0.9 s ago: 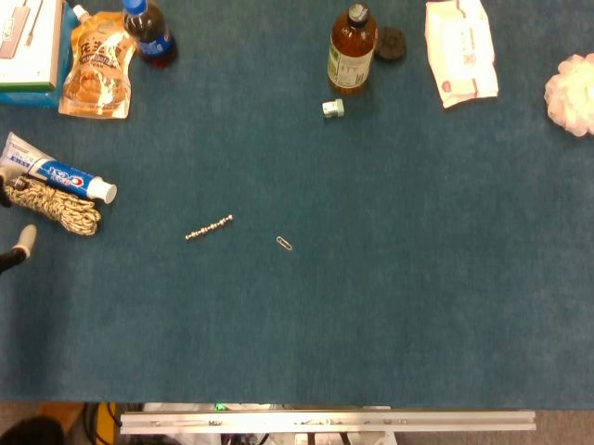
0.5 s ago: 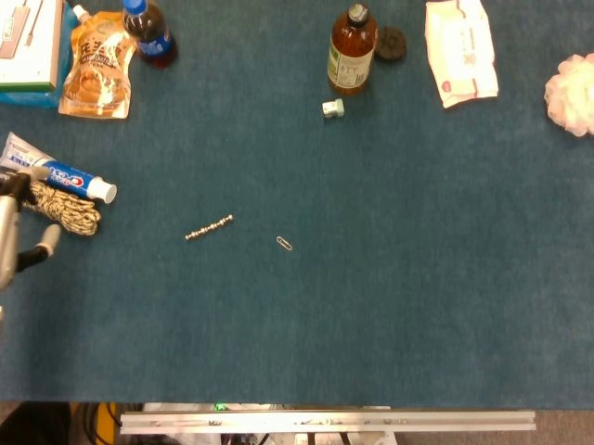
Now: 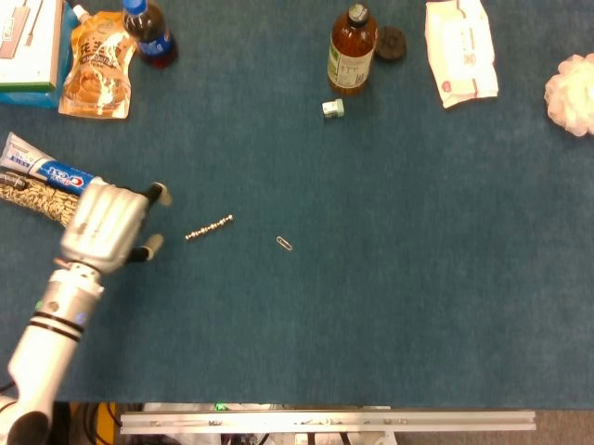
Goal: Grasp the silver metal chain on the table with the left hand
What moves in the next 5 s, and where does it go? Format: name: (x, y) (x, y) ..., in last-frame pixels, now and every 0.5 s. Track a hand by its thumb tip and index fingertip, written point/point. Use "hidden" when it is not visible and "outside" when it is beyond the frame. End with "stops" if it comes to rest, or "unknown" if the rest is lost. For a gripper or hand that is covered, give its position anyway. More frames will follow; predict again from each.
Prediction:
silver beaded metal chain: (209, 227) (209, 227) (209, 227) (204, 214) stops
left five-fingered robot hand: (159, 238)/(168, 200) (192, 244)/(197, 215) (199, 239)/(207, 207) (187, 215)/(195, 183) (186, 233)/(194, 198) (183, 218)/(191, 183) (182, 211)/(189, 178) (186, 213)/(192, 186) (190, 212)/(194, 194) (192, 212)/(195, 199) (194, 213)/(197, 202)

